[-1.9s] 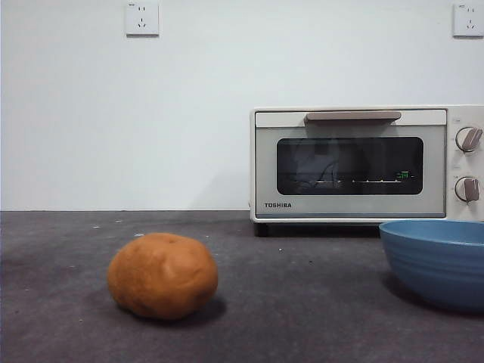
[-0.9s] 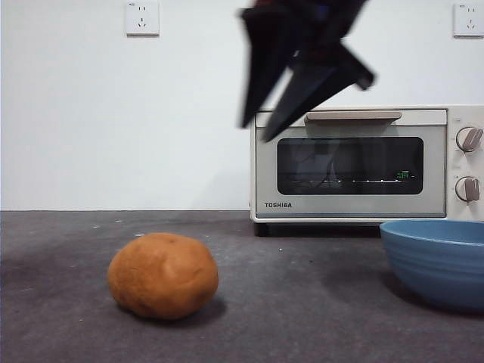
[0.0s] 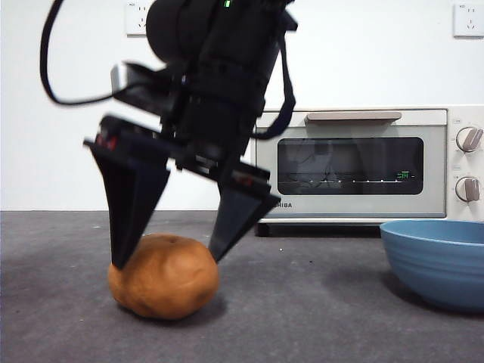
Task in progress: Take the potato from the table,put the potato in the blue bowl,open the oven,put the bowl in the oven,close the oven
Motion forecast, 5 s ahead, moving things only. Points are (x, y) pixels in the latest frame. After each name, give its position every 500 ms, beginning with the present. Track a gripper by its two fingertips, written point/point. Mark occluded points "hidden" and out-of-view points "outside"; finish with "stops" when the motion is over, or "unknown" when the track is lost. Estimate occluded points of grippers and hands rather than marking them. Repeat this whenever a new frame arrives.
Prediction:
brown potato: (163, 276) (165, 275) (232, 126) (409, 60) (450, 146) (452, 221) (455, 256) (456, 261) stops
left gripper: outside outside outside outside outside outside outside (100, 82)/(104, 77) (198, 71)/(202, 67) (305, 79)/(309, 76) (331, 106)/(335, 104)
right gripper: (119, 268)/(212, 263) (129, 291)/(207, 269) (202, 137)/(273, 121) (384, 77)/(439, 53) (424, 160)/(476, 143) (429, 231)/(482, 219) (412, 235)/(482, 225) (457, 124)/(482, 120) outside outside outside

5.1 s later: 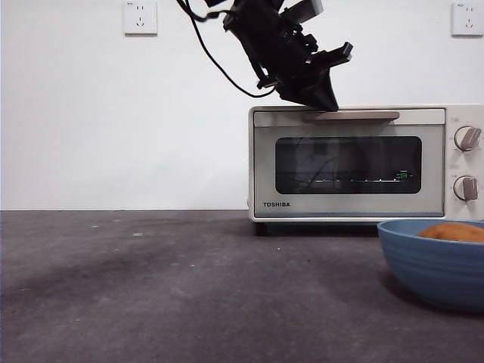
blue bowl: (455, 265) (455, 265) (455, 265) (455, 265) (455, 265) (455, 265) (455, 265) (455, 265) (455, 265) (463, 260) (436, 163)
oven door with glass window: (350, 163) (352, 164) (360, 173) (366, 189) (371, 224) stops
left gripper: (334, 112)/(338, 110) (334, 114)/(337, 112) (357, 142)/(362, 140) (355, 165)/(360, 163) (352, 175)/(358, 173) (322, 95)/(329, 94) outside outside outside outside outside
right gripper: outside outside outside outside outside outside outside outside (482, 238)/(482, 242) (482, 238)/(482, 241) (482, 151)/(482, 154)

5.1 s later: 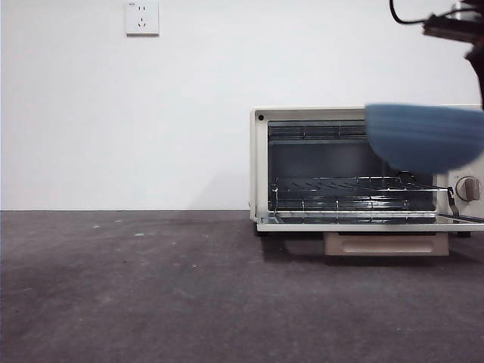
blue bowl: (428, 138) (381, 145) (367, 164) stops
left gripper: outside outside outside outside outside outside outside outside (262, 148)/(268, 143) (264, 242)/(269, 237) (260, 249)/(264, 245)
right gripper: (482, 129)/(482, 132) (425, 140)/(429, 144) (405, 158)/(409, 162) (401, 156)/(405, 160) (393, 155)/(415, 160) (392, 110)/(421, 117) outside outside outside outside outside

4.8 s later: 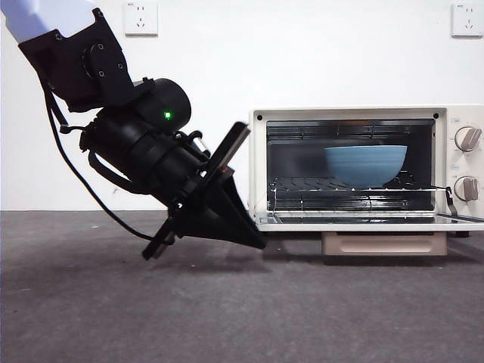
blue bowl: (366, 166) (366, 166) (366, 166) (366, 163) (361, 154) (355, 154) (353, 161) stops
oven door with glass window: (371, 224) (371, 224) (371, 224) (371, 216) (367, 184) (358, 165) (350, 163) stops
left gripper: (262, 248)/(266, 244) (256, 251)/(260, 247) (258, 246)/(261, 242) (264, 231)/(267, 228) (277, 191)/(280, 189) (294, 129)/(296, 127) (268, 108)/(270, 106) (260, 59)/(263, 56) (194, 5)/(198, 2) outside outside

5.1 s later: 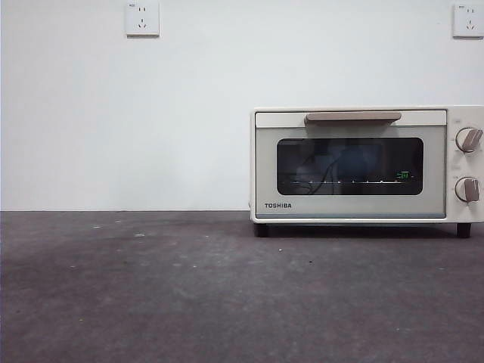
right gripper: outside outside outside outside (440, 35)/(445, 38) (411, 31)/(415, 34) (410, 30)/(414, 33) (411, 30)/(414, 33) (411, 30)/(414, 33) (410, 29)/(414, 32) outside

